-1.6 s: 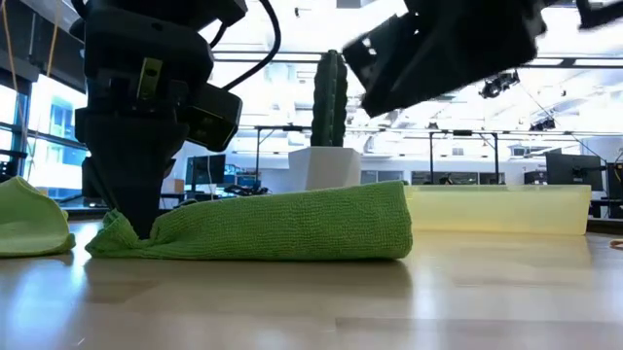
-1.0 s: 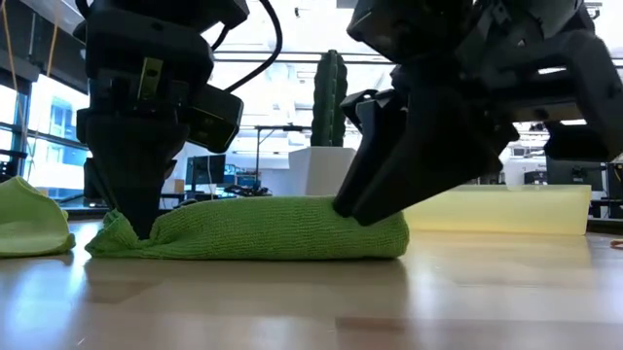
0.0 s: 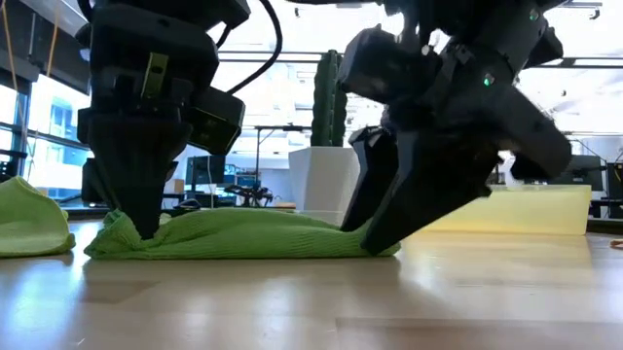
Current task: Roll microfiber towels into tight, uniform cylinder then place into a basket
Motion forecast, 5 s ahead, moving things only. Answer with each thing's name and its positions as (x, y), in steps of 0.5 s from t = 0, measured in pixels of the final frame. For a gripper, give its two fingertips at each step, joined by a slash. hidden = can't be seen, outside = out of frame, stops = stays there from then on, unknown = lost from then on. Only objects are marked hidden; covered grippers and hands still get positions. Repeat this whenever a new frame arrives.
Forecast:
rolled green microfiber towel: (238, 235) (234, 229) (229, 224) (234, 224) (247, 239) (252, 238) (245, 239) (245, 239) (243, 243) (238, 246) (237, 251)
robot's left gripper: (136, 236)/(137, 234) (124, 206)/(122, 192) (172, 174)/(160, 166) (164, 134)/(142, 126) (158, 226)/(118, 235) (126, 269)/(91, 280) (48, 290)/(31, 291) (52, 274)/(37, 270) (71, 261)/(59, 255) (68, 254)/(55, 246) (57, 224)/(36, 207)
robot's right gripper: (366, 254)/(348, 241) (366, 275)/(364, 274) (376, 284)/(376, 284) (397, 287)/(397, 287) (388, 282)/(388, 282) (390, 268)/(380, 273) (417, 180)/(388, 183) (450, 161)/(411, 158) (465, 225)/(388, 205) (430, 247)/(411, 241) (437, 265)/(436, 265)

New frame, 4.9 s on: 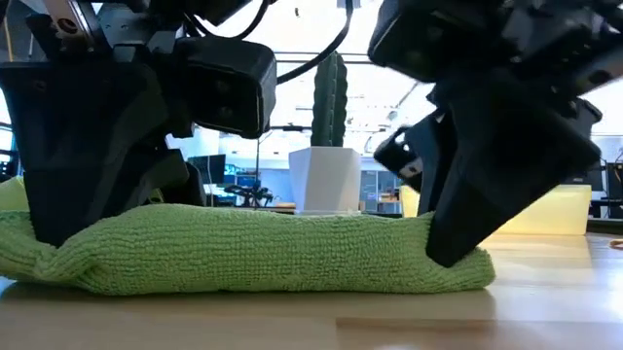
rolled green microfiber towel: (234, 252) (248, 247) (263, 243) (254, 243) (229, 246) (234, 222) (248, 240) (253, 239) (235, 246) (210, 256) (197, 245)
robot's left gripper: (55, 249)/(41, 238) (109, 103)/(75, 66) (146, 171)/(105, 169) (153, 256)/(96, 279) (14, 297)/outside outside outside (41, 258)/(37, 256) (45, 257)/(41, 255) (52, 256)/(47, 253) (41, 248)/(17, 232)
robot's right gripper: (441, 268)/(440, 268) (429, 254)/(429, 255) (425, 252)/(424, 252) (421, 252)/(421, 252) (411, 248)/(409, 251) (395, 133)/(389, 133) (456, 145)/(405, 145) (462, 71)/(397, 82) (414, 207)/(378, 199) (442, 284)/(383, 260) (422, 294)/(412, 289)

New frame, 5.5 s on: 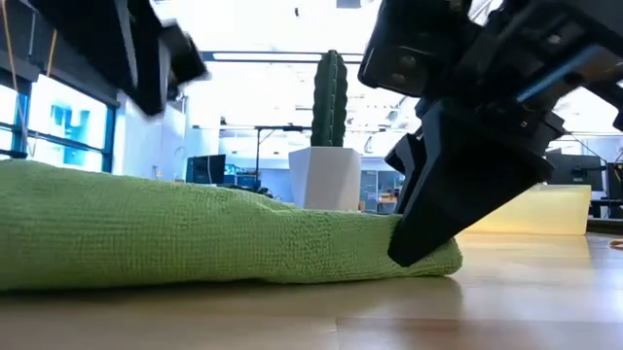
rolled green microfiber towel: (185, 234) (204, 226) (204, 225) (203, 226) (207, 231) (209, 232) (198, 227) (201, 225) (215, 225) stops
robot's left gripper: (145, 87)/(115, 59) (136, 98)/(95, 69) (64, 135)/outside (89, 103)/(11, 63) (132, 211)/(75, 224) (116, 259)/(79, 264) outside (31, 226)/(30, 223) (61, 236)/(62, 234) (85, 240)/(85, 238) (91, 240)/(92, 239)
robot's right gripper: (410, 294)/(406, 292) (388, 287)/(387, 288) (368, 274)/(369, 276) (328, 248)/(330, 251) (332, 249)/(333, 252) (334, 250)/(335, 252) (331, 219)/(331, 222) (361, 230)/(358, 233) (383, 205)/(366, 214) (377, 79)/(348, 89) (377, 202)/(353, 190)

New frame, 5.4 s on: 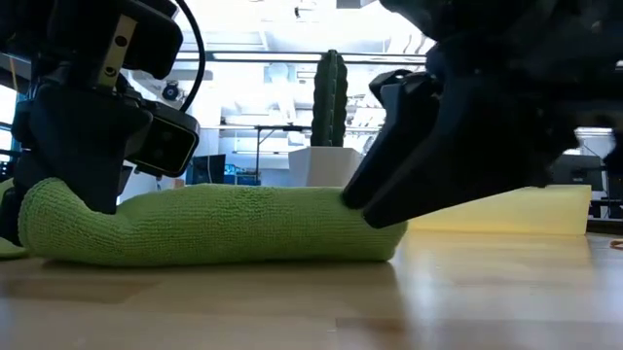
rolled green microfiber towel: (210, 225) (201, 224) (181, 225) (174, 226) (169, 228) (168, 227) (180, 222) (193, 217) (196, 220) (211, 225) (221, 228)
robot's left gripper: (91, 240)/(92, 239) (89, 240)/(90, 239) (92, 238)/(92, 237) (92, 238)/(93, 237) (90, 238)/(90, 236) (62, 229)/(63, 219) (138, 151)/(122, 125) (86, 74)/(31, 32) (41, 129)/outside (120, 162)/(63, 183) (132, 237)/(90, 249)
robot's right gripper: (365, 216)/(347, 200) (363, 218)/(337, 189) (344, 232)/(328, 204) (350, 217)/(329, 187) (335, 255)/(318, 224) (340, 271)/(339, 269) (388, 249)/(388, 250) (378, 244)/(378, 245) (368, 248)/(368, 249) stops

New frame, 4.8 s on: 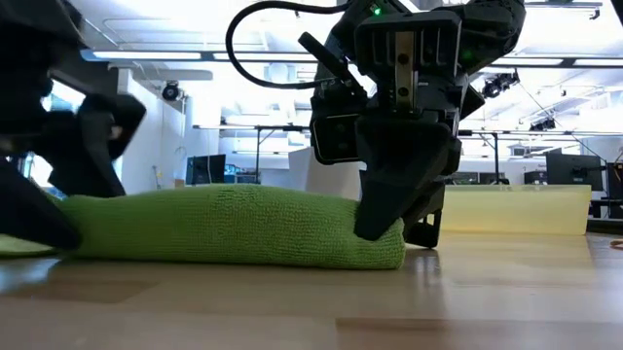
rolled green microfiber towel: (222, 227) (218, 227) (213, 222) (217, 222) (218, 222) (215, 225) (212, 227) (212, 229) (214, 223) (207, 213) (220, 217)
robot's left gripper: (134, 210)/(87, 230) (70, 265)/(52, 264) (44, 275)/(42, 273) (71, 263)/(71, 261) (78, 262)/(78, 259) (88, 261)/(88, 257) (113, 255)/(114, 251) (117, 252)/(118, 247) (143, 210)/(140, 194) (112, 189)/(86, 178) (135, 124)/(111, 116)
robot's right gripper: (365, 247)/(365, 248) (364, 239)/(364, 249) (342, 76)/(320, 85) (381, 184)/(357, 174) (374, 197)/(343, 176) (389, 224)/(350, 184) (364, 227)/(336, 192) (354, 270)/(335, 240) (358, 277)/(356, 276) (358, 272)/(358, 272) (368, 259)/(368, 260)

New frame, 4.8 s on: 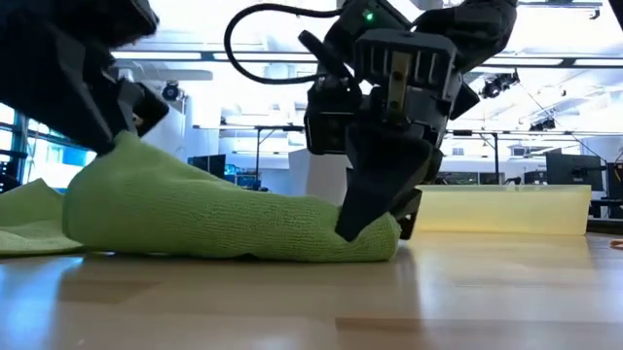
rolled green microfiber towel: (214, 214) (228, 221) (224, 227) (222, 228) (222, 224) (221, 225) (217, 227) (214, 228) stops
robot's left gripper: (132, 144)/(107, 133) (171, 102)/(153, 92) (168, 201)/(129, 195) (146, 225)/(105, 230) (169, 89)/(122, 61) (145, 243)/(92, 255) (104, 265)/(82, 263) (88, 261)/(86, 260) (116, 244)/(116, 242) (116, 243)/(116, 240) (121, 240)/(121, 238)
robot's right gripper: (361, 264)/(361, 264) (368, 259)/(368, 259) (365, 256)/(365, 258) (362, 255)/(362, 258) (362, 254)/(362, 257) (359, 253)/(359, 256) (367, 218)/(356, 237) (354, 111)/(334, 113) (336, 80)/(323, 81) (311, 171)/(286, 153) (265, 233)/(249, 200)

